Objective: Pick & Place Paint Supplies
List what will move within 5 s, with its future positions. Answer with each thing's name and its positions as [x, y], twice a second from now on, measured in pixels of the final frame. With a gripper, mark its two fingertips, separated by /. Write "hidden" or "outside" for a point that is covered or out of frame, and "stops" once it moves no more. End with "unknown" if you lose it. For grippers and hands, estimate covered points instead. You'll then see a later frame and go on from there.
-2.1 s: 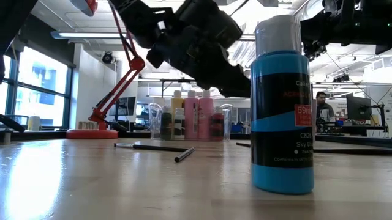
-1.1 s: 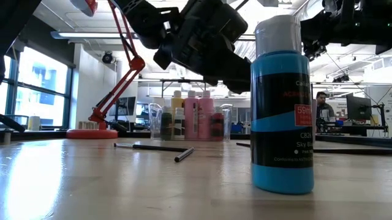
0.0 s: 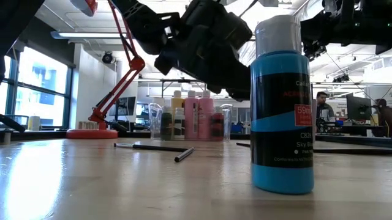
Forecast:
white paint bottle with black label: hidden hidden hidden hidden hidden hidden hidden hidden [247, 101] [220, 85] [200, 80]
robot's left gripper: [277, 96]/[269, 87] [278, 95]/[270, 86] [278, 95]/[270, 86] [277, 93]/[271, 87] [276, 93]/[272, 87] [276, 94]/[272, 87] [279, 90]/[275, 83] [273, 96]/[269, 90] [261, 88]/[258, 82] [229, 72]/[228, 69] [202, 66]/[203, 64]
robot's right gripper: [283, 27]/[283, 28] [283, 27]/[283, 28] [283, 27]/[283, 28] [283, 27]/[283, 28] [283, 27]/[283, 28] [283, 27]/[283, 28] [283, 29]/[283, 29] [283, 29]/[283, 30] [282, 31]/[282, 31] [281, 36]/[281, 36] [281, 36]/[281, 36]

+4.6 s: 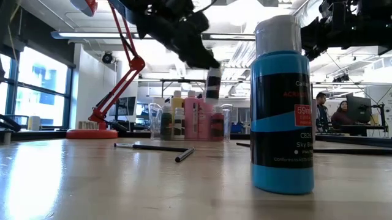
white paint bottle with black label: [213, 81] [197, 80] [197, 91] [190, 105] [184, 119] [182, 122] stops
robot's left gripper: [220, 70]/[220, 67] [201, 68]/[202, 67] [197, 78]/[201, 77] [189, 88]/[193, 87] [185, 107]/[190, 107] [184, 109]/[189, 109] [183, 109]/[189, 109] [184, 109]/[189, 109] [184, 107]/[193, 107] [197, 95]/[206, 93] [200, 92]/[209, 90]

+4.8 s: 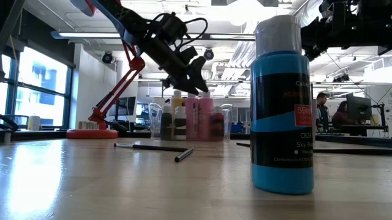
robot's left gripper: [198, 95]/[207, 92] [202, 88]/[210, 88] [186, 79]/[187, 79] [186, 53]/[185, 53] [187, 58]/[186, 58] [171, 63]/[171, 63] [157, 74]/[157, 74] [154, 79]/[154, 78] [154, 79]/[154, 79] [153, 81]/[152, 81] [150, 85]/[150, 85]
robot's right gripper: [281, 36]/[281, 36] [281, 36]/[281, 36] [281, 37]/[281, 37] [281, 36]/[281, 37] [281, 37]/[281, 37] [271, 52]/[271, 52] [264, 70]/[264, 70] [271, 104]/[271, 104] [272, 124]/[274, 126] [270, 120]/[273, 124] [261, 121]/[263, 124]

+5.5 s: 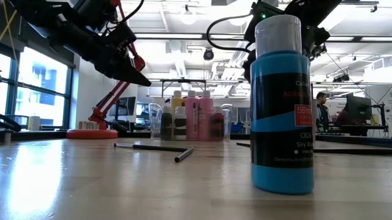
thin black paintbrush: [268, 147] [268, 147] [268, 147] [254, 147] [249, 147] [252, 115] [254, 89] [242, 73] [224, 58] [206, 45] [203, 42]
robot's left gripper: [150, 85]/[150, 85] [150, 85]/[150, 85] [150, 86]/[149, 86] [150, 86]/[150, 86] [150, 86]/[150, 86] [151, 84]/[151, 84] [162, 65]/[162, 61] [173, 54]/[171, 42] [178, 51]/[180, 32] [189, 51]/[193, 29] [185, 51]/[190, 28]
robot's right gripper: [261, 122]/[265, 126] [264, 128]/[270, 133] [268, 151]/[273, 154] [274, 155]/[275, 155] [275, 153]/[275, 153] [281, 119]/[282, 119] [281, 93]/[281, 93] [266, 70]/[266, 70] [247, 62]/[246, 62] [233, 57]/[233, 56] [230, 55]/[230, 55]

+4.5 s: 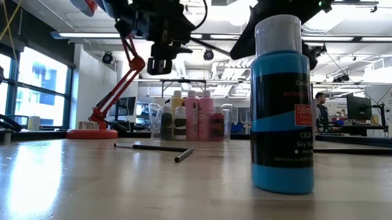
thin black paintbrush: [206, 45] [203, 42] [200, 40] [198, 40] [197, 44] [197, 44] [198, 44] [204, 46] [216, 35] [222, 23] [226, 19]
robot's left gripper: [189, 51]/[193, 29] [185, 51]/[190, 28] [183, 54]/[189, 31] [185, 58]/[191, 35] [188, 48]/[189, 43] [187, 47]/[188, 45] [187, 47]/[187, 46] [190, 53]/[190, 51] [216, 38]/[216, 37] [223, 30]/[223, 29] [227, 21]/[227, 20]
robot's right gripper: [233, 57]/[233, 56] [230, 55]/[230, 55] [230, 52]/[229, 52] [229, 52]/[229, 51] [229, 52]/[229, 52] [228, 50]/[228, 49] [238, 30]/[238, 27] [255, 17]/[257, 7] [297, 35]/[297, 35] [294, 20]/[293, 22] outside/[286, 5]

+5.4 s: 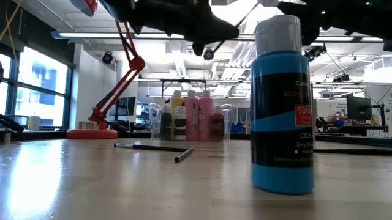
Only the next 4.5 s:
thin black paintbrush: [238, 26] [250, 29] [253, 28] [258, 33] [259, 35] [259, 38] [266, 34] [298, 6] hidden hidden
robot's left gripper: [238, 33]/[238, 32] [257, 30]/[257, 30] [257, 33]/[257, 32] [259, 36]/[259, 36] [262, 39]/[262, 38] [261, 42]/[262, 38] [249, 40]/[251, 31] [230, 46]/[232, 37] [228, 51]/[229, 42] [228, 51]/[229, 42]
robot's right gripper: outside/[277, 3] [272, 0]/[268, 13] outside/[269, 7] outside/[271, 4] [273, 0]/[272, 1] [272, 2]/[271, 3] [270, 13]/[270, 13] [287, 10]/[287, 10] [294, 19]/[294, 19] [287, 51]/[288, 51]

